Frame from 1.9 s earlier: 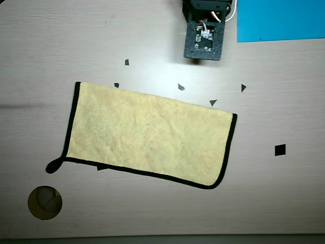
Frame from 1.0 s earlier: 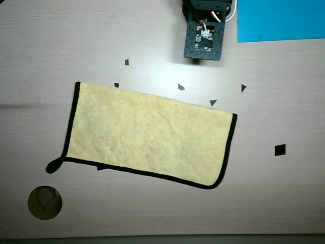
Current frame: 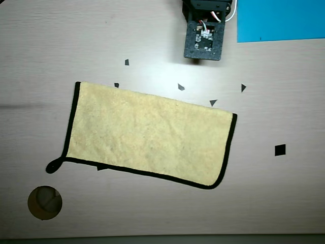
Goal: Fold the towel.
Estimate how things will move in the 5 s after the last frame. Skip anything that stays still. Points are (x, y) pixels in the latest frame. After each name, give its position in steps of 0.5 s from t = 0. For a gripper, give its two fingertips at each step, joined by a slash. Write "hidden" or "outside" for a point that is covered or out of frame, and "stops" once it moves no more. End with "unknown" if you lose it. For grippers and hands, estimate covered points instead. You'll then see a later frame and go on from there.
yellow towel with black trim: (149, 134) (149, 134) (149, 134) (149, 134) (149, 134) (149, 134) (149, 135) (149, 136) (154, 137) (164, 138) (174, 140)
gripper: (194, 28)/(194, 28) (194, 28)/(194, 28) (184, 30)/(184, 30) (141, 47)/(138, 57) (114, 71)/(104, 83) (109, 80)/(100, 92) (105, 93)/(98, 103) (106, 100)/(105, 102) (102, 121)/(102, 121) (124, 126)/(124, 126) (170, 134)/(170, 134)

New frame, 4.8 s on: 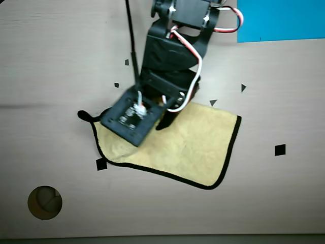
yellow towel with black trim: (169, 139) (181, 142) (187, 142) (193, 142) (191, 141) (189, 140) (190, 139) (190, 139) (191, 141) (197, 142) (204, 143)
gripper: (154, 130)/(154, 130) (196, 136)/(196, 136) (204, 114)/(204, 114) (218, 121)/(218, 121) (206, 121)/(217, 119) (203, 122)/(219, 125) (200, 105)/(210, 117) (196, 108)/(200, 121) (195, 114)/(195, 114) (232, 134)/(232, 134) (238, 129)/(240, 130)

